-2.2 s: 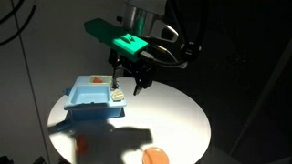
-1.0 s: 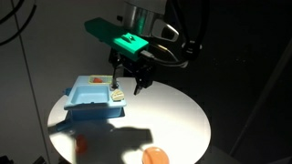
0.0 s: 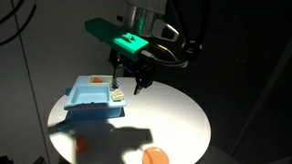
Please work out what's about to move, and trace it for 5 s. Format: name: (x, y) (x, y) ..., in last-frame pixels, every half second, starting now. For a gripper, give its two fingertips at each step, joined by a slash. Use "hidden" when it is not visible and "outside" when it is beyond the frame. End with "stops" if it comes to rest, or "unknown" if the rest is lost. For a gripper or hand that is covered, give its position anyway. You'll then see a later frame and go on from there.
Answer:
gripper: (135, 94)/(116, 79) (135, 94)/(116, 79) (129, 91)/(110, 78) (120, 87)/(101, 76) (109, 85)/(89, 77) (98, 85)/(76, 80) (95, 83)/(73, 79) (111, 78)/(90, 76) (108, 80)/(88, 78) (100, 85)/(79, 83) (90, 85)/(68, 84)

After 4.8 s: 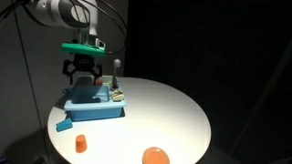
gripper: (94, 86)/(73, 85) (87, 83)/(65, 83) (87, 84)/(65, 84) (87, 85)/(65, 84) (88, 80)/(69, 80) (91, 75)/(72, 75) (96, 75)/(79, 74) (100, 74)/(84, 74) (101, 73)/(86, 73) (101, 74)/(85, 73) (99, 75)/(84, 75)

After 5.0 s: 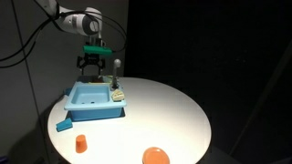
gripper: (99, 75)/(84, 75) (101, 73)/(86, 73) (101, 73)/(86, 73) (98, 73)/(84, 73) (96, 72)/(82, 71) (97, 74)/(84, 72) (98, 75)/(84, 74) (97, 76)/(83, 74) (96, 77)/(82, 75) (96, 79)/(83, 76) (95, 80)/(81, 77)

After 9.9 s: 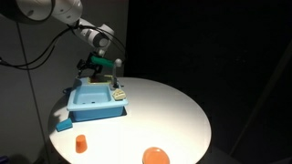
orange mug with handle: (94, 81) (94, 81) (94, 81) (94, 81) (94, 81) (94, 81) (94, 81) (94, 81) (92, 81) (90, 80) (86, 79)
gripper: (93, 77)/(80, 75) (95, 77)/(82, 75) (96, 77)/(84, 75) (98, 79)/(85, 76) (98, 79)/(85, 77) (98, 80)/(85, 77) (95, 83)/(82, 80) (94, 83)/(81, 80) (89, 81)/(76, 78) (87, 81)/(74, 77) (85, 78)/(74, 74)

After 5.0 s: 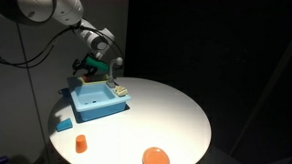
orange mug with handle: (86, 79) (84, 78) (85, 78) (87, 77) (90, 78) (89, 76) (85, 73) (80, 70) (77, 68) (73, 67) (70, 65)
gripper: (85, 78)/(74, 74) (80, 77)/(77, 76) (80, 75)/(79, 75) (84, 76)/(83, 76) (87, 77)/(86, 77) (86, 76)/(85, 76) (80, 73)/(79, 73) (75, 69)/(74, 69) (71, 67)/(70, 67) (67, 69)/(66, 69) (65, 64)/(63, 64)

